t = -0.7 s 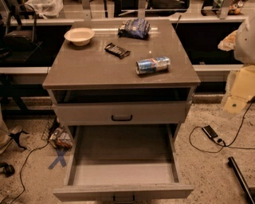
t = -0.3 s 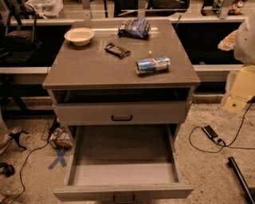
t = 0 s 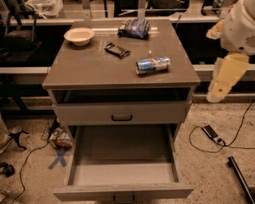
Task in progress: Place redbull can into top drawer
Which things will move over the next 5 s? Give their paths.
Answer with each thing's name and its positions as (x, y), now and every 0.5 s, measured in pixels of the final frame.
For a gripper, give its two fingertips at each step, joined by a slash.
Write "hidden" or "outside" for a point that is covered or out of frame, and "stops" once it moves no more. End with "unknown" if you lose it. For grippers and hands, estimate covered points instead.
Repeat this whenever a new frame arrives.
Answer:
blue and silver Red Bull can: (153, 66) (153, 66) (153, 66) (153, 66) (153, 66) (153, 66) (154, 69) (160, 70) (173, 73) (183, 85) (179, 109)
robot gripper: (213, 100)/(210, 88) (189, 80)/(187, 67) (173, 75)/(171, 60) (160, 77)/(158, 60) (154, 80)/(153, 61) (153, 80)/(151, 62) (151, 77)/(151, 68) (156, 77)/(156, 68) (169, 81)/(167, 71) (178, 93)/(177, 82) (174, 115)/(173, 104)

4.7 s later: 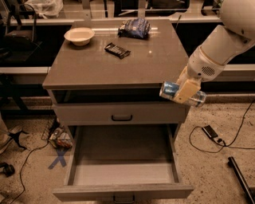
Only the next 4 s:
blue and silver Red Bull can: (183, 94) (178, 116) (172, 138) (166, 153) (158, 155) (149, 156) (143, 160) (137, 165) (131, 170)
robot gripper: (178, 102)/(177, 90) (172, 121)/(172, 112) (166, 141)/(167, 133) (159, 155)/(161, 148) (151, 157)/(153, 150) (143, 158)/(146, 152) (139, 161)/(142, 153) (137, 164)/(141, 154) (134, 168)/(139, 155)

